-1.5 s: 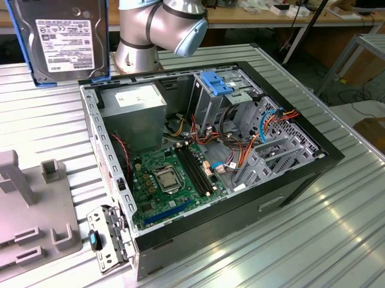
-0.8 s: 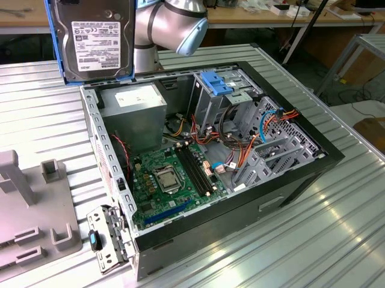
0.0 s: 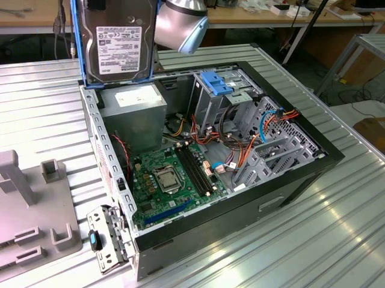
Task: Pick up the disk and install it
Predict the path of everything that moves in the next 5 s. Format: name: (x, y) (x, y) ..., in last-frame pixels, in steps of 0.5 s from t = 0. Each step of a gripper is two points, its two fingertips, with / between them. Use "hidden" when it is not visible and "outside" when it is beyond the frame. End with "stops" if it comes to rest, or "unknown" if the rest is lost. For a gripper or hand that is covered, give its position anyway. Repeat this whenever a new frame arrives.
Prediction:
hard disk in blue caddy: (117, 36) (133, 37) (148, 38) (159, 43) (169, 49) (187, 54) (199, 56) (206, 56) (211, 56) (211, 57) (215, 61)
gripper: (96, 1)/(101, 11) (119, 4)/(125, 13) (136, 6)/(142, 15) (141, 9)/(149, 18) (151, 19)/(159, 28) (170, 25)/(178, 35) (193, 28)/(202, 37) (201, 29)/(210, 38) (201, 29)/(210, 38) (201, 29)/(210, 38) (209, 37)/(218, 47)

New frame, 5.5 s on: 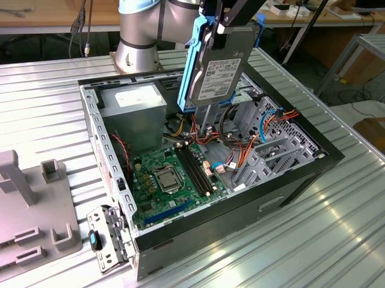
hard disk in blue caddy: (219, 65) (220, 65) (222, 65) (223, 65) (224, 65) (225, 65) (227, 64) (231, 64) (237, 64) (244, 68) (251, 75)
gripper: (209, 37)/(219, 47) (210, 37)/(220, 47) (212, 37)/(221, 47) (213, 37)/(223, 47) (214, 37)/(224, 47) (216, 37)/(226, 47) (217, 37)/(227, 46) (220, 37)/(230, 46) (229, 36)/(239, 45) (234, 39)/(244, 49) (241, 47)/(252, 57)

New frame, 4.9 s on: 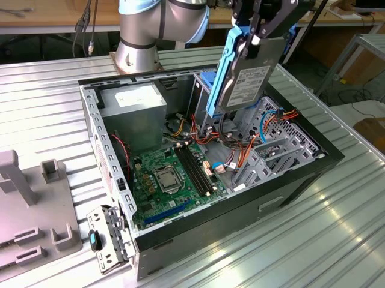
hard disk in blue caddy: (249, 73) (258, 81) (265, 89) (272, 95) (283, 100) (292, 103) (295, 104) (297, 105) stops
gripper: (240, 46)/(250, 55) (251, 55)/(262, 66) (262, 62)/(274, 73) (269, 68)/(281, 79) (283, 71)/(295, 82) (294, 76)/(307, 87) (297, 77)/(310, 88) (301, 79)/(313, 90) stops

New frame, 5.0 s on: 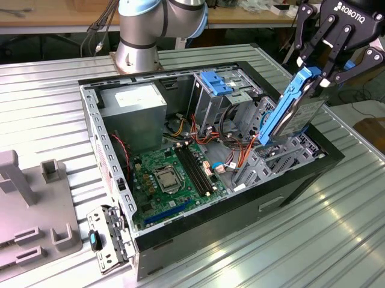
hard disk in blue caddy: (298, 107) (298, 109) (297, 110) (297, 113) (297, 116) (296, 118) (295, 120) (295, 121) (295, 122) stops
gripper: (301, 81)/(313, 92) (301, 81)/(313, 92) (300, 84)/(311, 95) (299, 87)/(311, 98) (299, 91)/(311, 102) (298, 94)/(309, 105) (298, 96)/(309, 107) (298, 97)/(309, 108) stops

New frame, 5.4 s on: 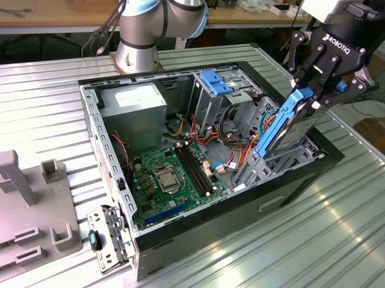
hard disk in blue caddy: (292, 124) (292, 125) (291, 126) (291, 127) (290, 128) (290, 128) (289, 128) (289, 129) stops
gripper: (295, 100)/(306, 111) (294, 102)/(305, 113) (294, 103)/(304, 114) (293, 103)/(304, 114) (293, 104)/(304, 115) (293, 104)/(303, 115) (292, 105)/(303, 116) (292, 105)/(302, 116) stops

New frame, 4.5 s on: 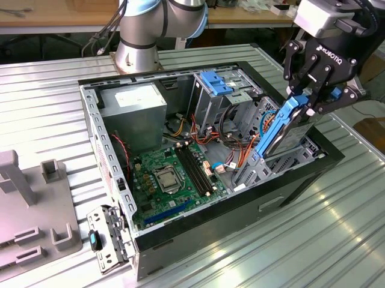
hard disk in blue caddy: (288, 130) (287, 131) (287, 132) (286, 133) (286, 133) (285, 134) stops
gripper: (291, 107)/(302, 118) (291, 107)/(301, 118) (290, 108)/(301, 119) (290, 109)/(300, 120) (289, 110)/(299, 120) (289, 110)/(299, 121) (288, 111)/(299, 121) stops

